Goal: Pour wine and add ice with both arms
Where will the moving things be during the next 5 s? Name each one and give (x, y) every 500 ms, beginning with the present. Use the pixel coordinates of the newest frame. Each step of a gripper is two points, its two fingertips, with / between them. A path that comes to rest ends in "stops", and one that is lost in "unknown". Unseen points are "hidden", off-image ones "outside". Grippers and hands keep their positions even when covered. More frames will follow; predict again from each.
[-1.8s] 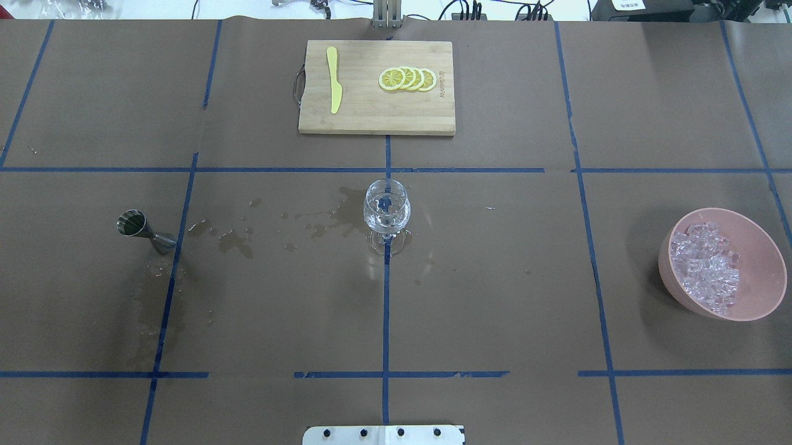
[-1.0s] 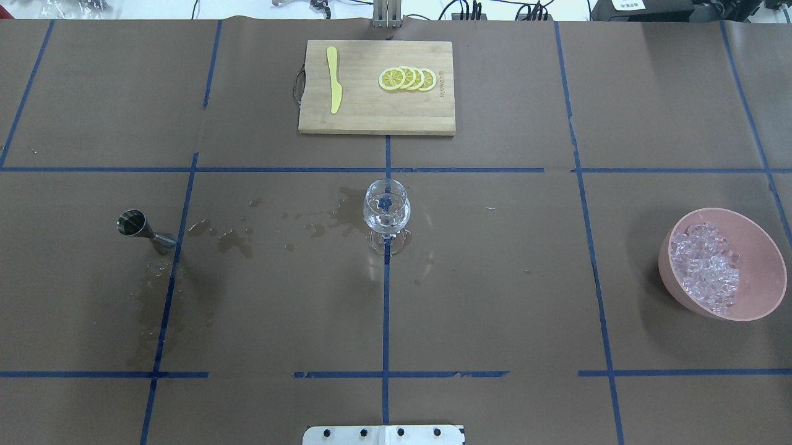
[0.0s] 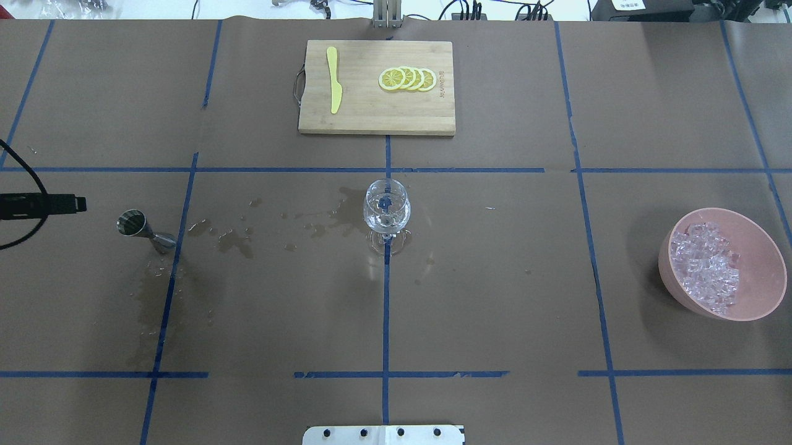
robot's left gripper: (33, 207)/(84, 205) (93, 254)/(144, 249) (107, 266)/(159, 260) (121, 242)/(170, 234) (117, 232)/(165, 224) (128, 232)/(171, 224) (134, 229)/(171, 223) (139, 227)/(165, 222) stops

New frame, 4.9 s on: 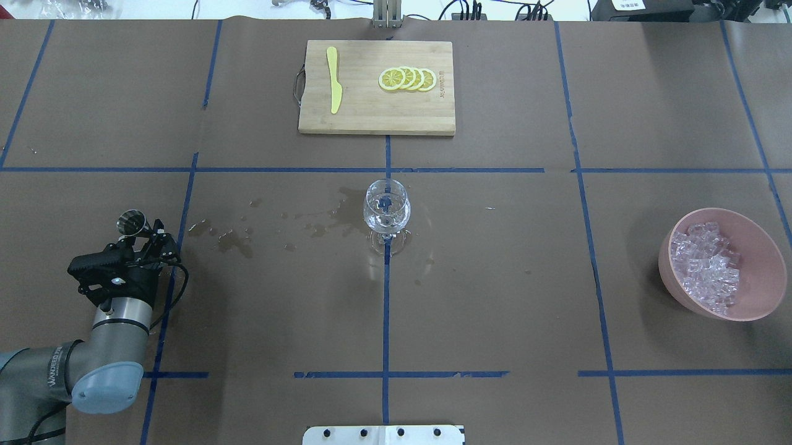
steel jigger: (145, 231) (145, 231) (145, 231) (145, 231) (145, 230) (150, 220) (165, 201) (191, 173) (216, 144) (248, 137) (278, 138)
robot's left gripper: (135, 226)/(160, 221) (141, 230)/(164, 226) (145, 229)/(165, 226) (145, 229)/(163, 226) (148, 227)/(160, 225) (152, 219)/(163, 217) (172, 200)/(184, 198) (196, 165)/(208, 164) (223, 140)/(236, 141) (256, 135)/(269, 136) (277, 137)/(290, 141)

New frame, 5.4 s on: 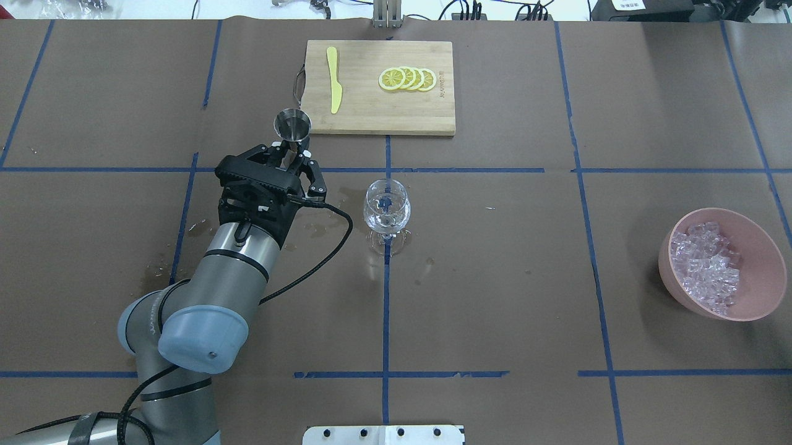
steel jigger: (293, 136) (305, 137) (319, 142) (330, 147) (342, 162) (350, 167) (356, 168) (360, 170) (360, 170) (357, 168) (351, 163)
robot's left gripper: (293, 134)/(306, 138) (304, 133)/(317, 138) (316, 137)/(328, 143) (326, 141)/(337, 148) (340, 157)/(350, 165) (343, 159)/(352, 169) (347, 157)/(356, 167) (351, 156)/(358, 167) (351, 155)/(357, 165) (350, 152)/(355, 163) (347, 147)/(351, 158)
robot's right gripper: outside (785, 173)/outside (753, 185)/outside stops

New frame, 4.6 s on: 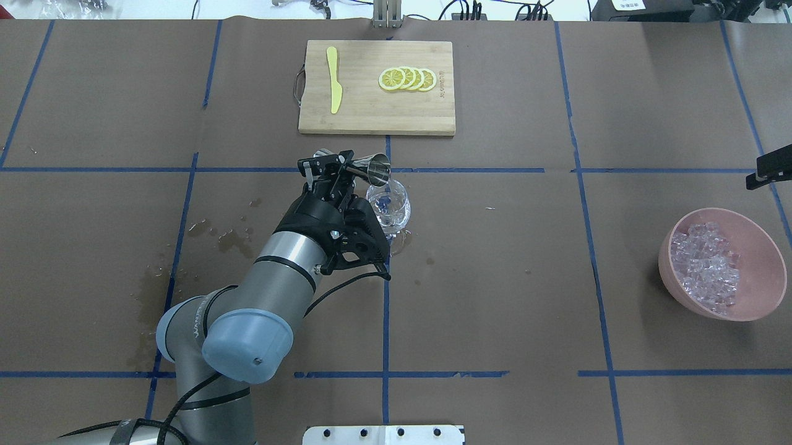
steel jigger: (356, 167) (349, 161) (345, 158) (342, 156) (343, 157) (346, 158) (337, 153) (326, 148) (306, 145) (272, 149) (248, 154)
robot's left gripper: (349, 151)/(354, 162) (346, 145)/(349, 156) (341, 138)/(344, 149) (338, 138)/(340, 149) (339, 138)/(341, 148) (341, 142)/(345, 153) (339, 140)/(347, 150) (327, 134)/(338, 143) (304, 136)/(316, 143) (272, 142)/(285, 148) (246, 150)/(259, 154)
robot's right gripper: (750, 184)/outside (750, 184)/outside (749, 185)/outside (749, 185)/outside (748, 185)/outside (748, 184)/outside (749, 182)/outside (744, 185)/outside (720, 210)/(773, 214) (708, 232)/(761, 236) (707, 244)/(757, 248)

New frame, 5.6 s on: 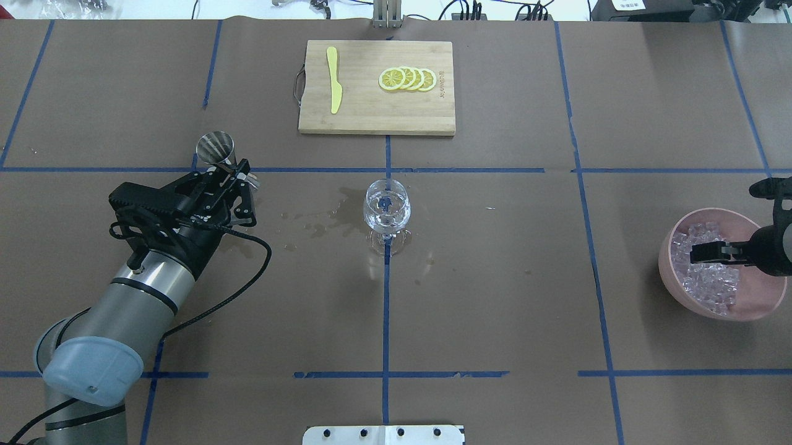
steel jigger: (224, 159) (223, 160) (222, 161) (214, 166) (172, 184) (142, 202) (129, 219) (120, 234) (125, 245) (131, 252) (133, 254)
clear ice cube: (703, 261) (703, 261) (703, 260) (708, 254) (715, 243) (718, 236) (715, 233) (712, 231) (699, 225) (681, 216) (662, 205)
robot's left gripper: (233, 158)/(246, 161) (230, 159)/(243, 162) (230, 159)/(242, 162) (225, 163)/(237, 165) (180, 183)/(191, 184) (144, 201)/(155, 201) (125, 216)/(137, 215) (127, 230)/(138, 230) (135, 241)/(146, 241) (139, 246)/(150, 246) (141, 248)/(152, 248)
robot's right gripper: (693, 256)/(742, 259) (697, 260)/(723, 262) (702, 261)/(713, 262) (706, 254)/(716, 255) (717, 240)/(728, 242) (714, 231)/(724, 233) (710, 228)/(721, 230) (709, 227)/(720, 229) (701, 222)/(711, 223) (676, 211)/(686, 212) (656, 198)/(666, 199)

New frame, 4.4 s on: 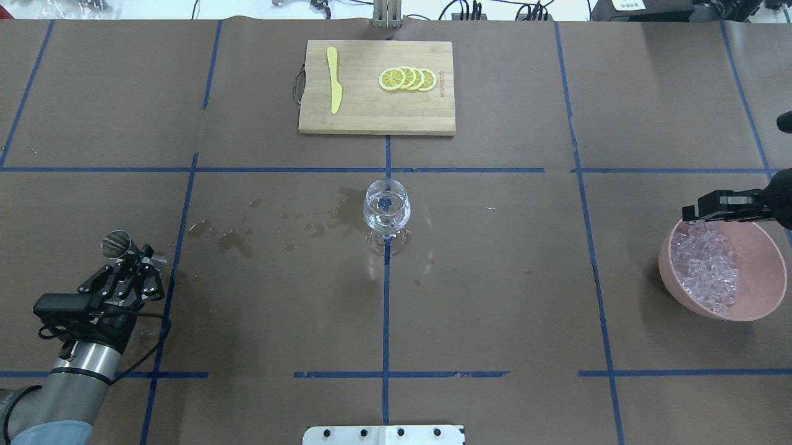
clear ice cube: (687, 219) (666, 208) (654, 200) (646, 194) (641, 189) (630, 179) (624, 173) (618, 168) (584, 157) (513, 162) (448, 178)
robot's left gripper: (138, 246)/(150, 246) (140, 247)/(151, 247) (143, 249)/(154, 249) (146, 251)/(156, 251) (140, 251)/(161, 252) (132, 257)/(177, 257) (138, 267)/(185, 271) (123, 287)/(170, 293) (114, 313)/(162, 322) (110, 330)/(160, 342) (91, 318)/(142, 334)
robot's right gripper: (683, 213)/(693, 214) (662, 202)/(671, 203) (644, 188)/(654, 190) (639, 187)/(648, 188) (631, 180)/(640, 182) (620, 171)/(630, 173) (615, 166)/(624, 169) (609, 160)/(618, 163) (585, 149)/(594, 152) (502, 152)/(512, 156) (431, 173)/(442, 176)

